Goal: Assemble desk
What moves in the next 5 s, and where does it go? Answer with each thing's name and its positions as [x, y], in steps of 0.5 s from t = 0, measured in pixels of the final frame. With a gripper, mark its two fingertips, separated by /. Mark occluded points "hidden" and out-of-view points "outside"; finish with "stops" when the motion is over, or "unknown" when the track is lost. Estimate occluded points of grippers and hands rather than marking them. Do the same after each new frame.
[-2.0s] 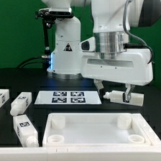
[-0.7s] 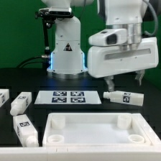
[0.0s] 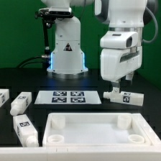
white desk leg with tags: [125, 98] [125, 98] [125, 98] [125, 97] [122, 97] [115, 98] [110, 99] [110, 99] [110, 99] [110, 99] hidden
gripper: [119, 92]/[128, 86] [125, 94]/[130, 87] [128, 101]/[135, 93] [130, 101]/[135, 96] [126, 97]/[132, 95] [113, 98]/[121, 97] [107, 100]/[116, 101] [97, 93]/[119, 96] [98, 99]/[121, 99] [97, 101]/[120, 101] [96, 102]/[117, 105]

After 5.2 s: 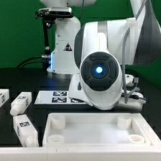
white desk leg with tags: hidden [107, 91] [110, 82] [122, 80] [132, 81] [137, 84] [141, 86] [144, 92] [140, 102] [142, 109] [143, 112]
gripper: [100, 102]/[113, 105] [102, 94]/[112, 95] [102, 90]/[113, 90] [121, 69]/[134, 69] [127, 68]/[141, 67] [132, 68]/[147, 67] [135, 67]/[151, 67] [139, 73]/[154, 73] [133, 86]/[148, 85] [138, 91]/[152, 90] [139, 96]/[153, 96]

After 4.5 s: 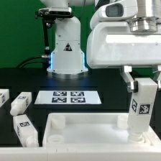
white desk leg with tags: [142, 109] [143, 112] [142, 114] [140, 114] [140, 114] [140, 113] [140, 113] [140, 114] [139, 114] stops
gripper: [138, 91]/[152, 90] [139, 96]/[153, 96] [137, 96]/[155, 96] [129, 97]/outside [122, 99]/[155, 97] [130, 98]/[155, 97] [134, 97]/[149, 99] [134, 95]/[146, 100] [138, 96]/[144, 101] [130, 95]/[158, 102] [125, 101]/[160, 103]

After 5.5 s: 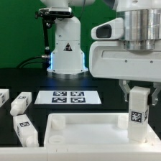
gripper: [133, 101]/[150, 103] [142, 102]/[149, 106] [143, 101]/[150, 106] [129, 99]/[159, 104] [128, 101]/[159, 100] [132, 101]/[148, 102] [134, 100]/[143, 104] [143, 99]/[141, 103] [142, 98]/[145, 104] [137, 96]/[157, 103] [124, 98]/[158, 100]

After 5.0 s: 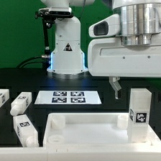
white desk leg with tags: [139, 117] [139, 117] [139, 117] [138, 117] [137, 116] [135, 116] [129, 116] stops
white desk top with sockets: [95, 132] [95, 132] [95, 132] [96, 132] [94, 131] [91, 129] [89, 130] stops
gripper: [124, 98]/[158, 100] [123, 101]/[157, 100] [132, 100]/[148, 101] [133, 99]/[145, 102] [136, 99]/[144, 102] [139, 99]/[138, 103] [140, 98]/[137, 105] [145, 88]/[144, 95] [138, 87]/[141, 93] [114, 80]/[132, 79] [71, 85]/[100, 83]

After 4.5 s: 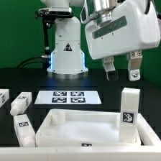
white desk leg with tags: [24, 131] [24, 131] [24, 131] [24, 131] [24, 131] [24, 131] [24, 131] [22, 131] [23, 120] [35, 102] [51, 98]
gripper: [114, 80]/[132, 79] [71, 85]/[100, 83] [53, 88]/[87, 85] [5, 104]/[39, 100] [7, 118]/[38, 112] [6, 123]/[36, 117] outside/[29, 121] [5, 129]/[27, 125] [8, 125]/[21, 123] [24, 95]/[34, 93] [33, 95]/[40, 93]

